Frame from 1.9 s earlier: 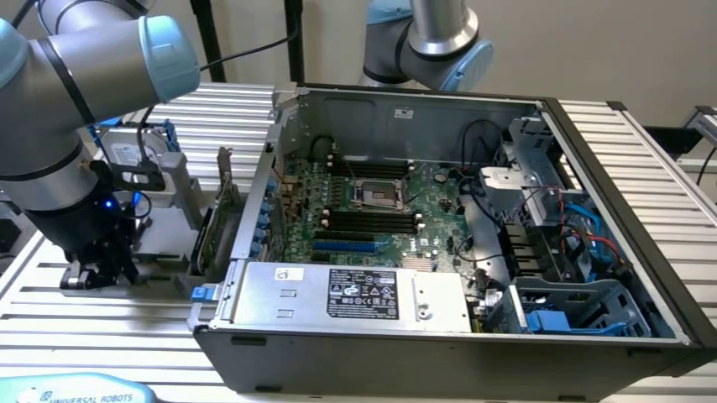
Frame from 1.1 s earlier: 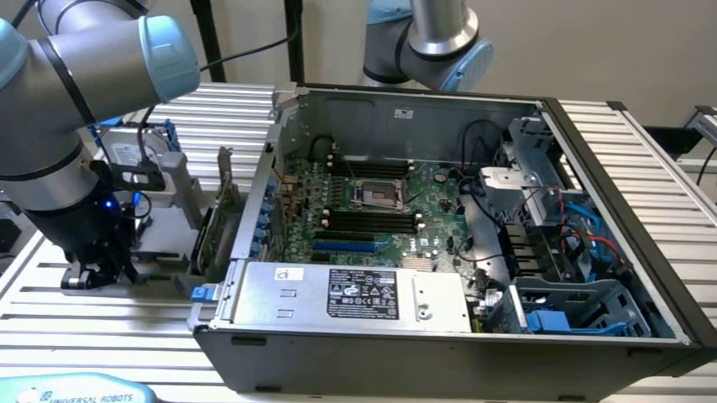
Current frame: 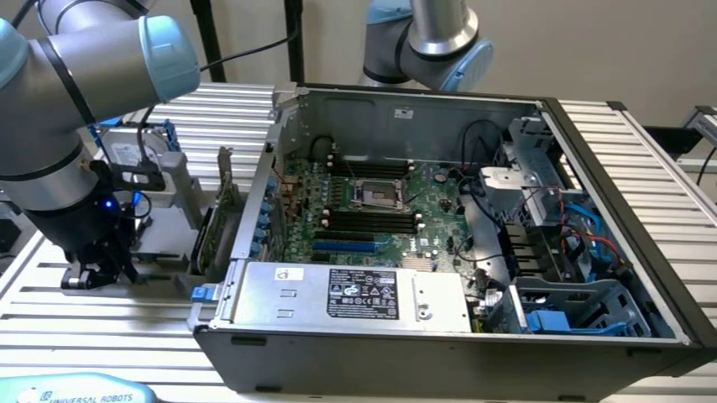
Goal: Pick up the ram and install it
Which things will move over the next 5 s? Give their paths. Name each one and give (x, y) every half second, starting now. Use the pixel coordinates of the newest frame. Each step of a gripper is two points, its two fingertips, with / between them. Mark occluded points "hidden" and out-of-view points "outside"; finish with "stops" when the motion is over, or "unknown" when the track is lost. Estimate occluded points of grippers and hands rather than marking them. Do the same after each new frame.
green RAM stick: (128, 280) (126, 278) (122, 273) (117, 265) (108, 253) (101, 242) (97, 231) (99, 224) (104, 223) stops
gripper: (127, 278)/(126, 281) (126, 277)/(125, 279) (122, 272)/(121, 274) (116, 262)/(114, 264) (109, 252)/(107, 254) (102, 240)/(101, 243) (99, 228)/(98, 230) (104, 221)/(103, 223) (111, 219)/(110, 221) stops

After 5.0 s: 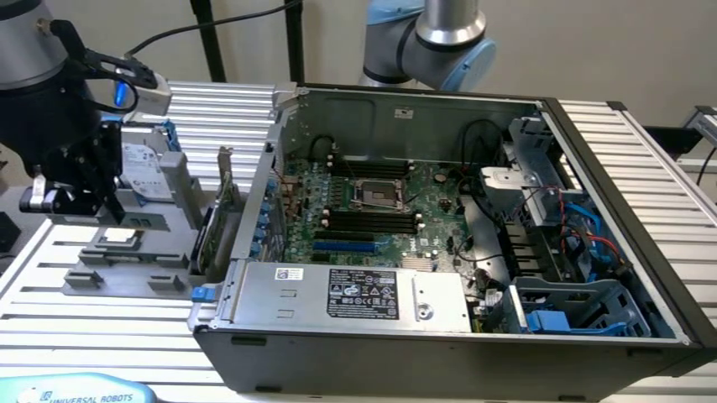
green RAM stick: (109, 221) (109, 220) (110, 219) (111, 218) (112, 217) (113, 216) (114, 214) (116, 212) (117, 210) (124, 205) (136, 199)
gripper: (115, 216)/(114, 218) (116, 215)/(115, 217) (117, 214)/(116, 217) (119, 214)/(117, 216) (119, 214)/(118, 216) (121, 213)/(120, 215) (122, 212)/(121, 215) (123, 212)/(121, 214) (124, 208)/(122, 211) (131, 201)/(130, 204) (143, 195)/(142, 197)

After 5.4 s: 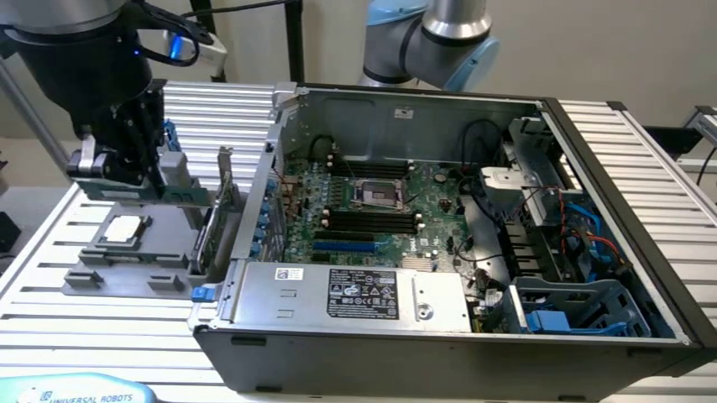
green RAM stick: (145, 194) (165, 190) (185, 187) (205, 183) (226, 180) (250, 179) (272, 179) (295, 179) (318, 178) (339, 175) (352, 170)
gripper: (156, 190)/(154, 192) (174, 184)/(173, 187) (195, 179)/(194, 181) (216, 176)/(216, 178) (239, 175)/(238, 177) (261, 175)/(261, 177) (283, 175)/(283, 178) (306, 176)/(305, 178) (327, 175)/(327, 177) (348, 172)/(348, 174) (362, 167)/(362, 169)

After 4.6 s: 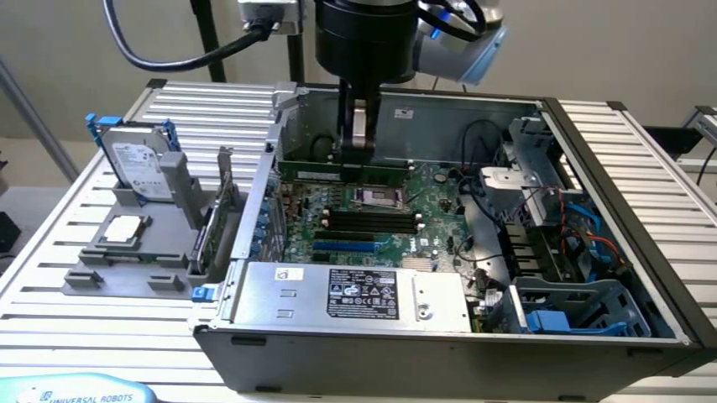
green RAM stick: (343, 175) (355, 168) (363, 161) (370, 154) (375, 153) stops
gripper: (351, 171)/(351, 173) (364, 166)/(365, 168) (372, 159)/(372, 161) (377, 153)/(378, 154) (383, 152)/(383, 153) stops

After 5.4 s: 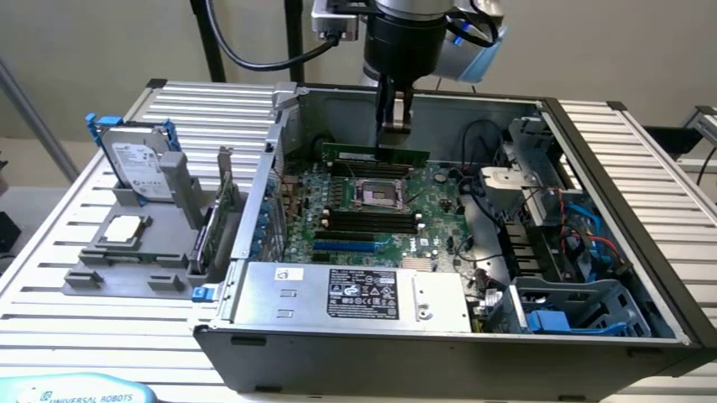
green RAM stick: (375, 156) (375, 159) (375, 163) (374, 166) (373, 170) (374, 175) (375, 180) (376, 186) (376, 191) (376, 197) (375, 202)
gripper: (382, 154)/(382, 156) (381, 158)/(381, 160) (380, 161)/(380, 163) (379, 165)/(380, 167) (379, 170)/(379, 172) (380, 175)/(381, 177) (381, 180)/(381, 181) (381, 185)/(381, 186) (381, 190)/(381, 191) (382, 195)/(382, 197) (381, 200)/(381, 202)

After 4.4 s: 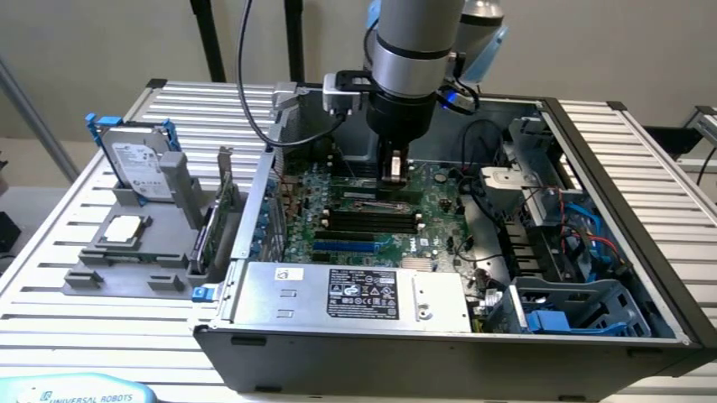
green RAM stick: (376, 196) (376, 201) (375, 206) (375, 212) (375, 213) (375, 214) stops
gripper: (382, 194)/(382, 196) (381, 199)/(381, 201) (381, 204)/(381, 206) (380, 209)/(380, 211) (380, 212)/(380, 213) (380, 213)/(380, 214) stops

